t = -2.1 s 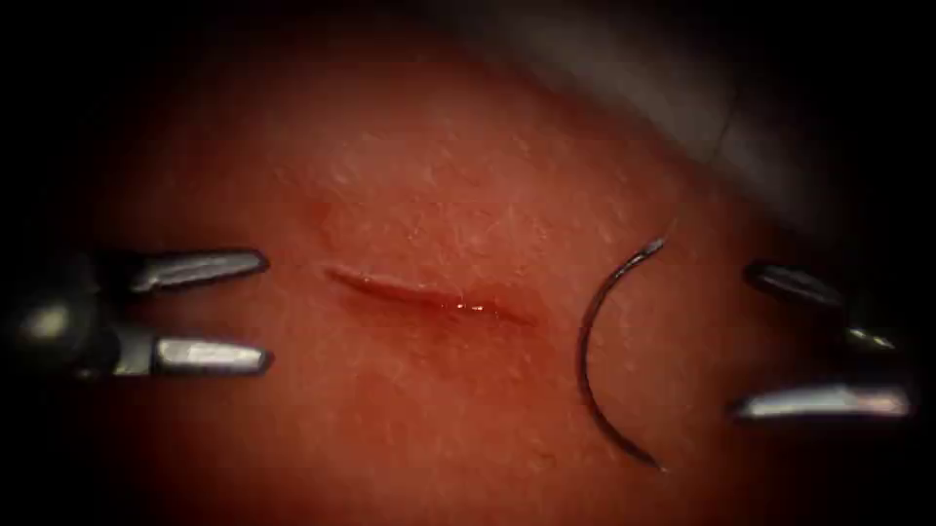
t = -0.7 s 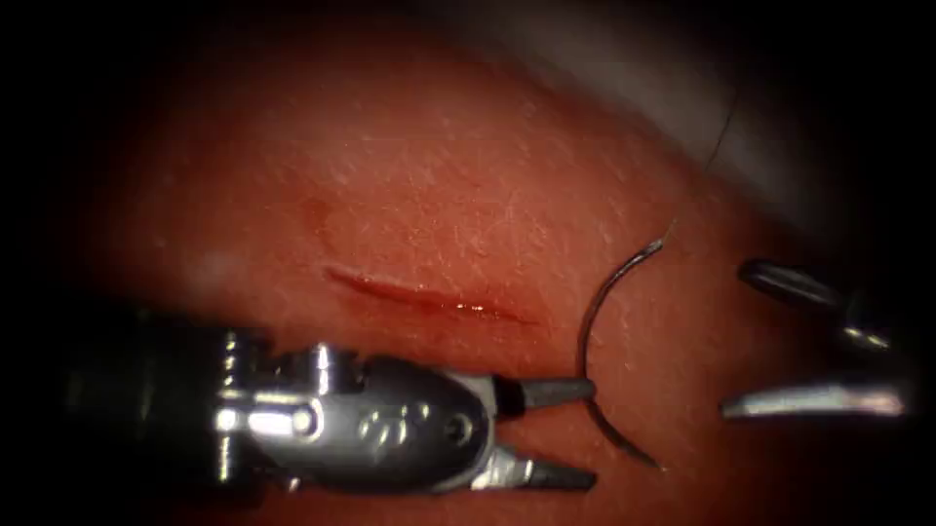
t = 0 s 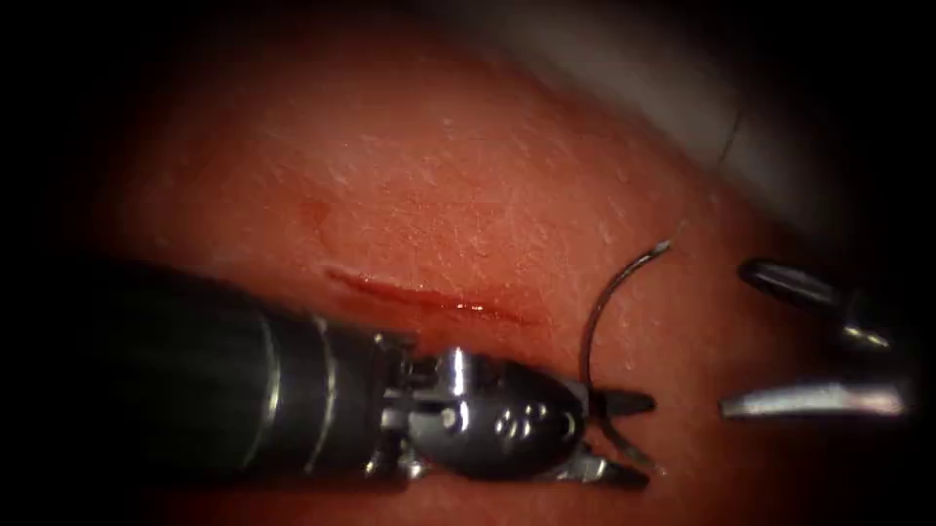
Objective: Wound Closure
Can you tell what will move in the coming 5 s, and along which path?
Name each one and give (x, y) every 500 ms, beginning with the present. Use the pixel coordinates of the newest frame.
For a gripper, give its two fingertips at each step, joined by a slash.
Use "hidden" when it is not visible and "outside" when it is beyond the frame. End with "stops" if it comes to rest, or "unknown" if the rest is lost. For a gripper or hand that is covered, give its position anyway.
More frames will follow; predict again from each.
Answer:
curved suture needle with thread: (605, 357) (498, 348) (390, 339) (406, 369) (409, 380) (449, 330) (464, 272) (442, 204) (419, 152) (401, 159) (400, 162)
left gripper: (654, 403)/(648, 481) (578, 443)/(568, 498) (503, 484)/(488, 516) (484, 524)/(466, 524) (459, 524)/(442, 524) (425, 444)/(392, 524) (402, 389)/(369, 506) (398, 371)/(385, 459) (392, 357)/(396, 420) (381, 357)/(387, 419) (378, 357)/(381, 419)
right gripper: (739, 270)/(720, 409) (652, 250)/(636, 374) (565, 229)/(553, 339) (447, 284)/(437, 360) (348, 348)/(350, 374) (396, 256)/(395, 283) (418, 170)/(415, 200) (403, 95)/(397, 130) (385, 39)/(377, 79) (368, 51)/(358, 93) (369, 59)/(359, 101)

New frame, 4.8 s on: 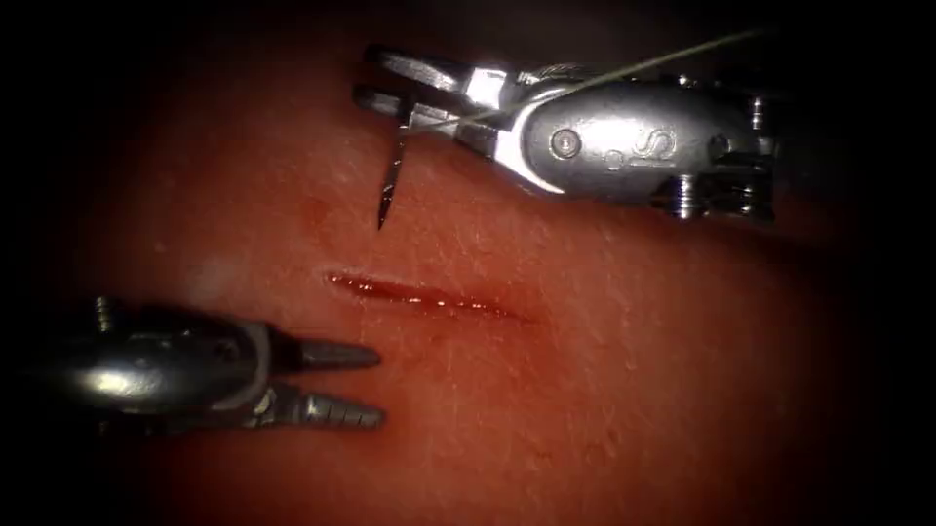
curved suture needle with thread: (395, 156) (408, 169) (404, 179) (399, 188) (395, 197) (376, 245) (357, 296) (352, 305) (369, 243) (382, 209) (384, 196)
right gripper: (364, 54)/(354, 96) (377, 67)/(366, 107) (371, 77)/(360, 117) (365, 87)/(354, 127) (358, 96)/(348, 137) (337, 167)/(332, 205) (318, 233)/(315, 270) (314, 243)/(309, 280) (328, 176)/(321, 214) (338, 132)/(331, 170) (342, 112)/(333, 150)

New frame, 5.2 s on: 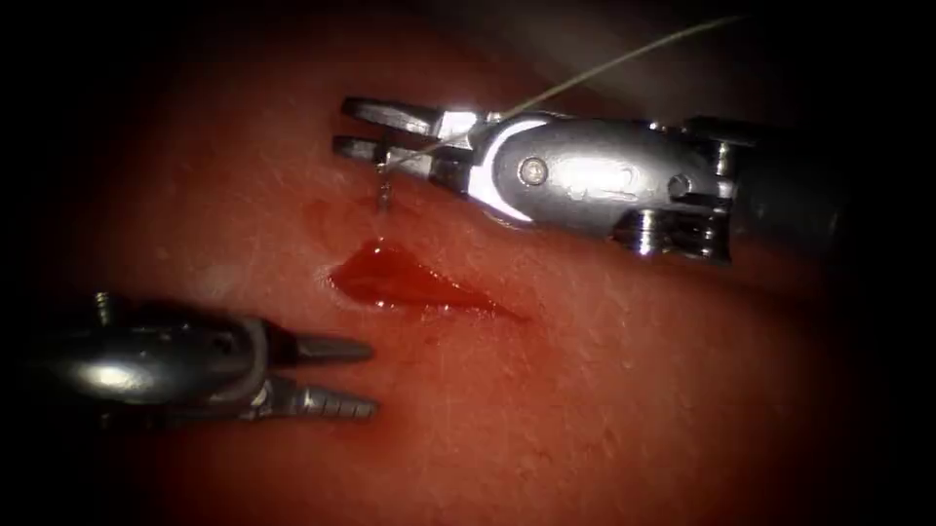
curved suture needle with thread: (383, 191) (383, 191) (383, 191) (384, 190) (387, 182) (391, 174) (393, 170) (386, 187) (377, 221) (380, 251) (383, 275)
left gripper: (371, 351)/(377, 409) (369, 352)/(374, 410) (366, 353)/(371, 410) (365, 353)/(369, 410) (367, 353)/(371, 410) (369, 352)/(373, 409) (369, 353)/(374, 410) (367, 355)/(371, 413) (362, 357)/(362, 418) (357, 357)/(350, 425) (362, 350)/(350, 426)
right gripper: (342, 105)/(333, 145) (344, 105)/(337, 138) (345, 105)/(340, 132) (348, 103)/(343, 125) (355, 90)/(349, 112) (361, 77)/(355, 99) (362, 71)/(357, 92) (350, 99)/(347, 116) (342, 132)/(335, 152) (366, 140)/(354, 176) (388, 148)/(373, 196)

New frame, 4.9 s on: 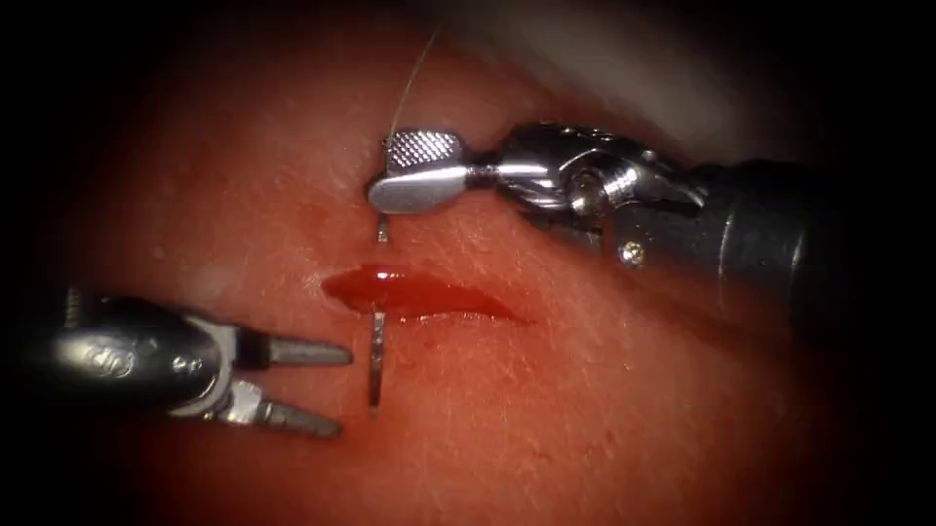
curved suture needle with thread: (382, 275) (386, 275) (386, 276) (361, 294) (362, 357) (358, 319) (333, 192) (389, 242) (402, 249) (408, 247) (414, 248)
left gripper: (352, 357)/(341, 431) (399, 323)/(389, 406) (434, 332)/(421, 409) (413, 359)/(414, 395) (407, 421)/(409, 460) (369, 394)/(366, 440) (359, 286)/(357, 335) (428, 342)/(425, 382) (445, 349)/(443, 387) (452, 349)/(450, 387) (459, 336)/(458, 387)
right gripper: (386, 146)/(369, 194) (395, 153)/(389, 202) (423, 150)/(411, 199) (428, 154)/(418, 199) (434, 156)/(424, 202) (443, 164)/(433, 211) (475, 182)/(467, 224) (441, 200)/(434, 224) (390, 218)/(385, 233) (367, 222)/(364, 234) (369, 197)/(367, 206)

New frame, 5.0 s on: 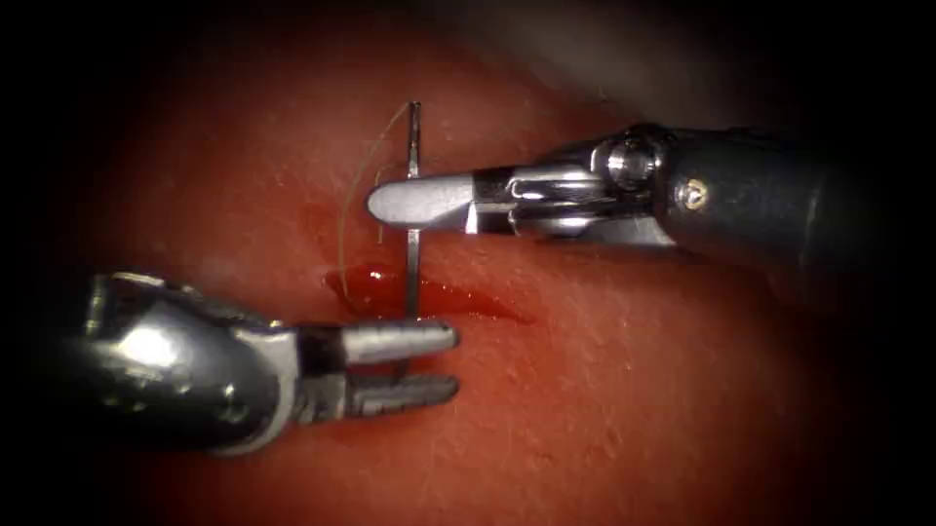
curved suture needle with thread: (414, 248) (450, 264) (458, 270) (462, 275) (462, 275) (460, 270) (439, 253) (407, 229) (398, 233) (389, 236) (377, 236)
left gripper: (459, 336)/(458, 387) (379, 371)/(376, 498) (363, 339)/(361, 384) (388, 317)/(386, 328) (401, 311)/(398, 321) (384, 307)/(380, 316) (375, 311)/(370, 320) (370, 320)/(364, 329) (358, 319)/(352, 329) (346, 319)/(340, 329) (348, 352)/(342, 363)
right gripper: (369, 197)/(367, 206) (411, 190)/(408, 207) (420, 182)/(416, 205) (426, 180)/(421, 208) (426, 178)/(422, 207) (425, 169)/(419, 198) (403, 149)/(397, 178) (369, 121)/(363, 152) (361, 126)/(353, 156) (354, 131)/(344, 160) (343, 131)/(332, 162)

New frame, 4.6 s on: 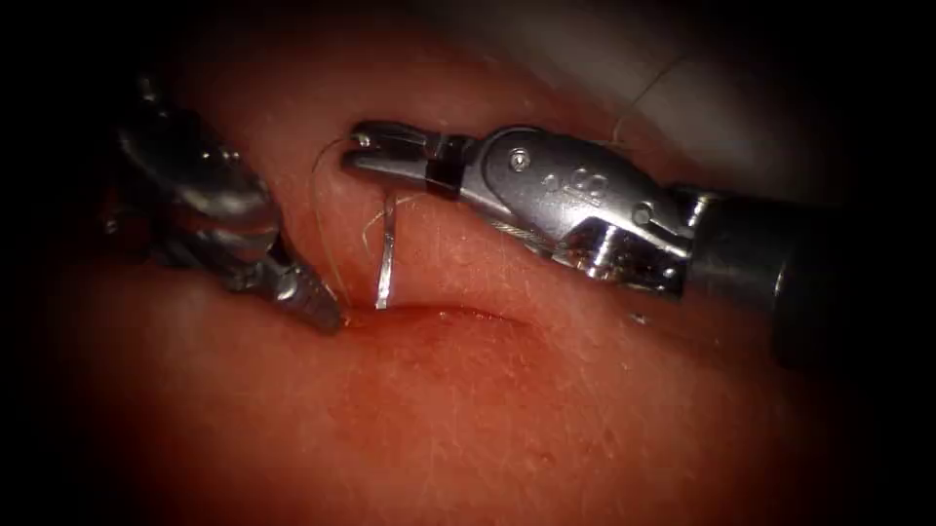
curved suture needle with thread: (388, 237) (374, 235) (361, 234) (369, 233) (373, 231) (372, 231) (369, 229) (372, 228) (353, 270) (348, 286) (363, 267)
left gripper: (344, 319)/(338, 329) (349, 360)/(343, 372) (354, 402)/(348, 415) (345, 407)/(339, 420) (336, 405)/(330, 418) (333, 405)/(328, 418) (326, 405)/(320, 419) (328, 406)/(322, 420) (327, 406)/(321, 420) (329, 394)/(320, 420) (334, 377)/(320, 421)
right gripper: (352, 131)/(342, 161) (340, 131)/(330, 162) (328, 131)/(317, 164) (336, 130)/(327, 159) (343, 127)/(333, 153) (342, 134)/(334, 158) (335, 146)/(330, 166) (341, 147)/(335, 166) (321, 190)/(314, 209) (341, 204)/(331, 232) (401, 181)/(387, 225)

